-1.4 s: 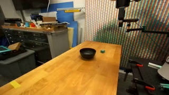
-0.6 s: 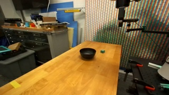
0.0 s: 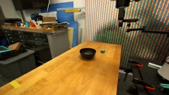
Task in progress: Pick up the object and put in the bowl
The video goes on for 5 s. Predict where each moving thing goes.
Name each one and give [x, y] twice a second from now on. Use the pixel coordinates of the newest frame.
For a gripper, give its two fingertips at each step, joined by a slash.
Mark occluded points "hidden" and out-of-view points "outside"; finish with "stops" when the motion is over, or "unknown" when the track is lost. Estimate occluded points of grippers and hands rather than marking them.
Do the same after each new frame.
gripper: [121, 26]/[120, 27] [121, 27]/[120, 28] [116, 30]/[113, 33] [113, 34]/[108, 37] [112, 37]/[106, 40] [111, 39]/[105, 42] [108, 43]/[103, 45] [107, 45]/[101, 48] [106, 47]/[101, 50] [105, 49]/[101, 52] [104, 51]/[101, 53]

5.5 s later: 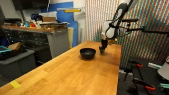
small green cube: [102, 51] [100, 49] [98, 46] [95, 41] [91, 39] [88, 41] [86, 44] [87, 50] [87, 53] hidden hidden
gripper: [103, 51]/[101, 53] [101, 50]/[99, 51] [99, 46]/[97, 48] [96, 41]/[94, 43] [92, 38]/[90, 39] [88, 39]/[86, 41] [87, 45]/[86, 46] [87, 50]/[86, 51] [89, 54]/[87, 56] [89, 51]/[86, 55] [88, 47]/[84, 50]

